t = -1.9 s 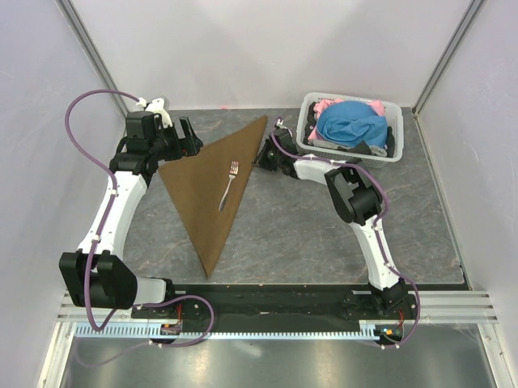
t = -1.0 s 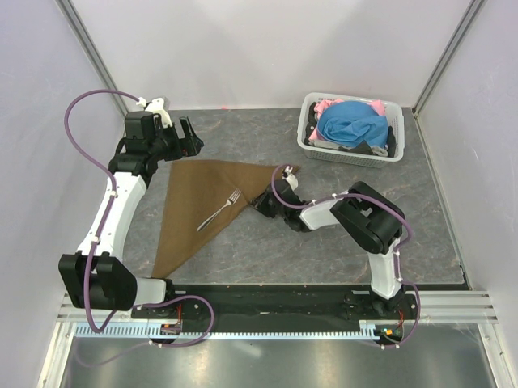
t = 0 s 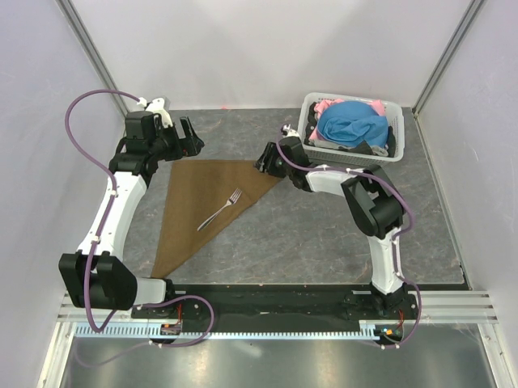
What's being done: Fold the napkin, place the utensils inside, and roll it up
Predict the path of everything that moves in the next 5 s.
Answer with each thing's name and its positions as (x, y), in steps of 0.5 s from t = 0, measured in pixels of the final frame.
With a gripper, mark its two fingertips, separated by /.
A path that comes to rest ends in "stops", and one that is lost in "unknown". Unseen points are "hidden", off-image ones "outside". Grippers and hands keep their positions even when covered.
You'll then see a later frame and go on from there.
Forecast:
brown napkin: (208, 202) (211, 204) (237, 205) stops
silver fork: (220, 210) (223, 212) (240, 218) (241, 218) stops
robot's right gripper: (256, 165)/(266, 167) (266, 174)/(277, 177) (295, 195)/(306, 200) (331, 188)/(344, 196) (343, 208)/(352, 217) (339, 204)/(346, 212) (341, 203)/(345, 209) (342, 204)/(344, 207) (343, 206)/(343, 206) (345, 193)/(345, 193) (302, 188)/(302, 188)

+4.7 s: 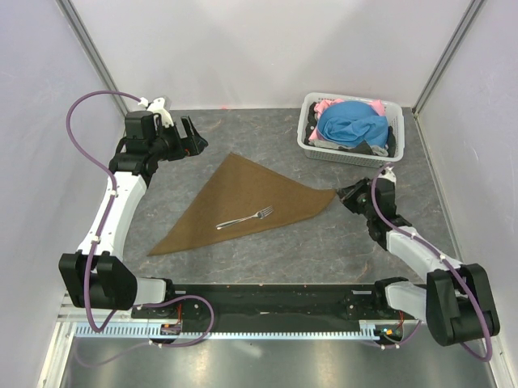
brown napkin: (240, 204) (235, 204) (229, 205) (225, 205) (224, 205) (225, 206) (226, 206) (226, 206) (238, 205) (249, 204) (249, 204)
robot's left gripper: (183, 148)/(206, 143) (183, 147)/(206, 142) (183, 147)/(206, 142) (183, 147)/(206, 142) (183, 147)/(206, 142) (182, 157)/(205, 150) (164, 190)/(182, 176) (163, 189)/(181, 175) (165, 191)/(183, 177) (187, 202)/(207, 191) (167, 233)/(178, 217)
robot's right gripper: (336, 191)/(336, 191) (281, 191)/(281, 191) (235, 205)/(235, 205) (225, 217)/(225, 217) (216, 223)/(225, 223) (241, 178)/(253, 178) (268, 185)/(278, 186) (269, 185)/(271, 185) (274, 185)/(274, 185) (299, 194)/(299, 194) (299, 194)/(299, 194)

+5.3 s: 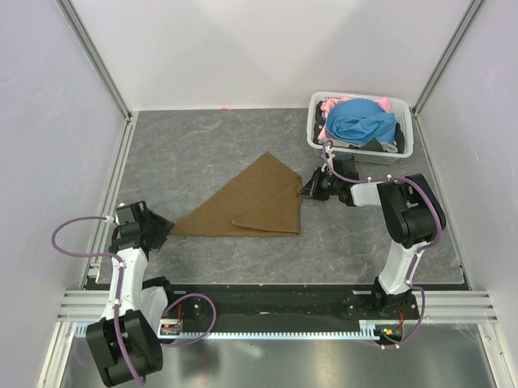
brown napkin: (249, 204) (249, 204) (249, 204) (248, 204) (248, 204) (248, 204) (249, 203) (254, 202) (261, 200) (266, 199) (268, 199)
robot's left gripper: (165, 237)/(172, 224) (168, 238)/(172, 229) (168, 236)/(171, 228) (168, 235)/(171, 225) (168, 236)/(171, 226) (168, 232)/(169, 230) (171, 227)/(171, 227) (194, 207)/(194, 207) (243, 193)/(243, 193) (280, 194)/(280, 194) (291, 212)/(291, 212)
robot's right gripper: (299, 194)/(299, 194) (299, 194)/(299, 194) (298, 194)/(298, 194) (297, 195)/(297, 195) (297, 195)/(297, 195) (297, 195)/(297, 195) (296, 195)/(296, 195) (292, 191)/(303, 195) (300, 195)/(314, 200) (306, 193)/(321, 198) (307, 192)/(322, 197)

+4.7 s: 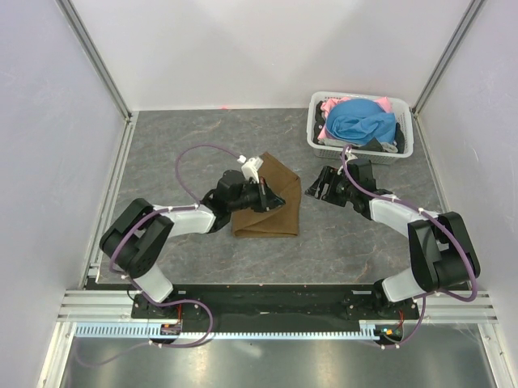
robot's left gripper: (285, 202)/(285, 202) (294, 218)/(294, 218) (295, 224)/(295, 224) (291, 221)/(304, 226) (266, 193)/(285, 196) (222, 219)/(240, 211) (227, 236)/(241, 225) (234, 235)/(243, 227) (241, 232)/(245, 227) (245, 230)/(245, 230) (246, 236)/(246, 236)
robot's right gripper: (307, 192)/(322, 197) (307, 192)/(322, 197) (307, 193)/(322, 199) (308, 196)/(322, 202) (304, 213)/(319, 217) (299, 223)/(309, 226) (303, 226)/(304, 226) (303, 226)/(303, 226) (303, 225)/(303, 225) (303, 225)/(307, 225) (289, 214)/(304, 206)

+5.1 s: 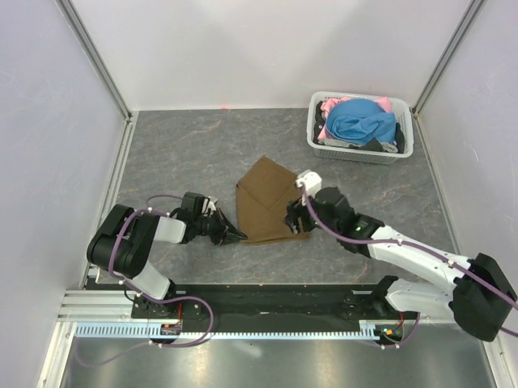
brown napkin: (271, 203) (269, 206) (268, 207) (267, 207) stops
robot's left gripper: (246, 237)/(246, 237) (241, 238)/(241, 238) (238, 238)/(238, 238) (236, 237)/(236, 237) (230, 239)/(238, 228) (217, 232)/(230, 219) (208, 228)/(222, 219) (223, 223)/(238, 223) (232, 224)/(246, 227) (238, 230)/(244, 231) (237, 231)/(237, 231)
robot's right gripper: (284, 219)/(298, 209) (247, 249)/(256, 230) (245, 252)/(252, 233) (253, 241)/(257, 230) (250, 237)/(250, 237) (249, 237)/(249, 237) (249, 240)/(249, 240) (252, 240)/(252, 240) (253, 240)/(253, 240) (253, 239)/(253, 239) (251, 235)/(255, 236)

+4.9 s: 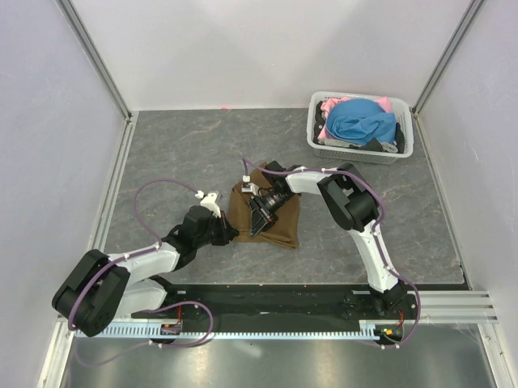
robot's left gripper: (237, 231)/(237, 231) (237, 231)/(237, 231) (236, 231)/(236, 231) (236, 233)/(236, 233) (237, 233)/(237, 233) (228, 220)/(239, 216) (217, 230)/(233, 225) (219, 232)/(231, 228) (223, 229)/(228, 227) (227, 227)/(227, 227) (227, 226)/(227, 226)
robot's right gripper: (251, 236)/(253, 237) (262, 235)/(270, 229) (257, 241)/(267, 224) (265, 246)/(271, 233) (269, 240)/(269, 239) (266, 244)/(266, 244) (265, 245)/(265, 245) (265, 244)/(265, 244) (265, 244)/(265, 244) (267, 240)/(267, 240) (273, 223)/(281, 215)

